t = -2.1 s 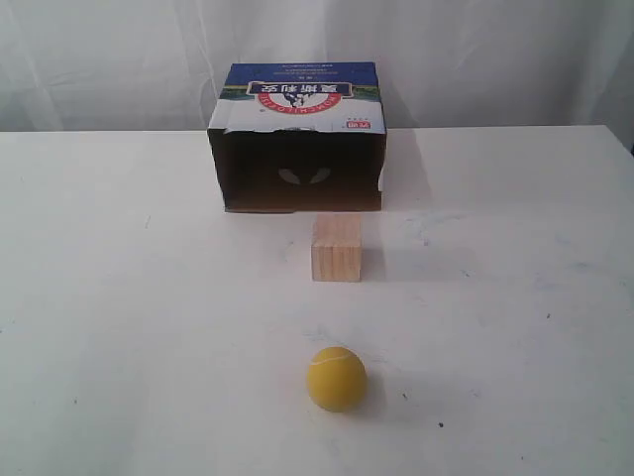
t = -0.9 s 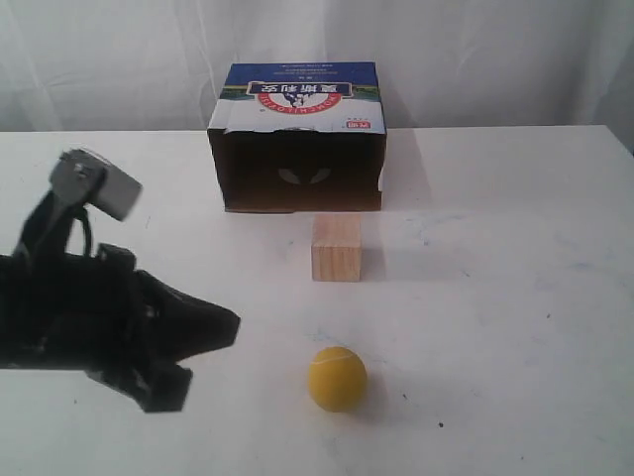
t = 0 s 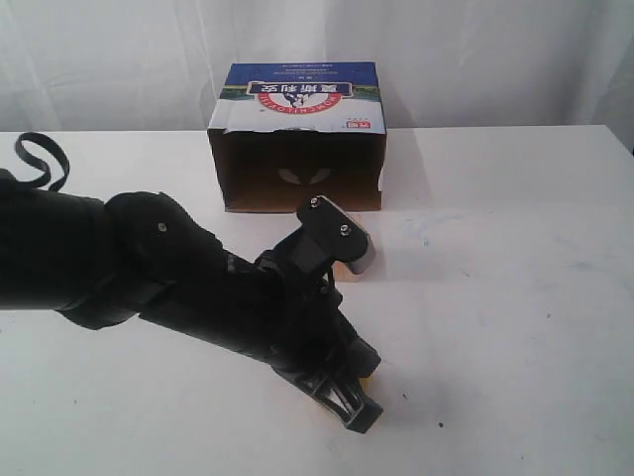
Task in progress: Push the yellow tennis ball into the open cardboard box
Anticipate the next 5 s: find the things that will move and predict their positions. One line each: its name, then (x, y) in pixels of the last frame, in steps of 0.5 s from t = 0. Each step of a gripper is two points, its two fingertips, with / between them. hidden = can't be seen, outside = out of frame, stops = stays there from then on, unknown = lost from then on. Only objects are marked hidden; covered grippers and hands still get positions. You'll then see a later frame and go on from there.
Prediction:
yellow tennis ball: (337, 379) (337, 379) (326, 387) (308, 345) (286, 270) (263, 195) (273, 143) (289, 137) (299, 154) (314, 164) (320, 157)
robot's left gripper: (374, 367)/(377, 370) (365, 395)/(368, 399) (339, 385)/(342, 388) (277, 446)/(279, 449) (210, 296)/(213, 298) (233, 267)/(236, 269) (219, 293)/(221, 295) (194, 314)/(197, 316) (163, 288)/(167, 290) (165, 304)/(168, 307) (89, 278)/(93, 280)

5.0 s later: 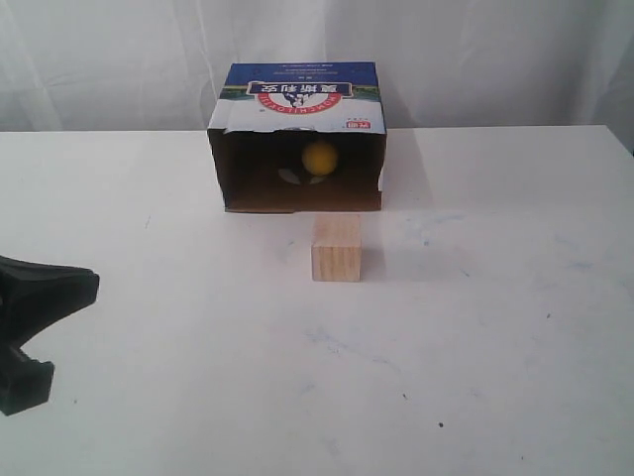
robot's left gripper: (89, 278)/(93, 280) (38, 322)/(42, 324) (12, 372)/(16, 374) (17, 425)/(21, 427) (16, 444)/(20, 446) (5, 453)/(9, 455) outside outside stops

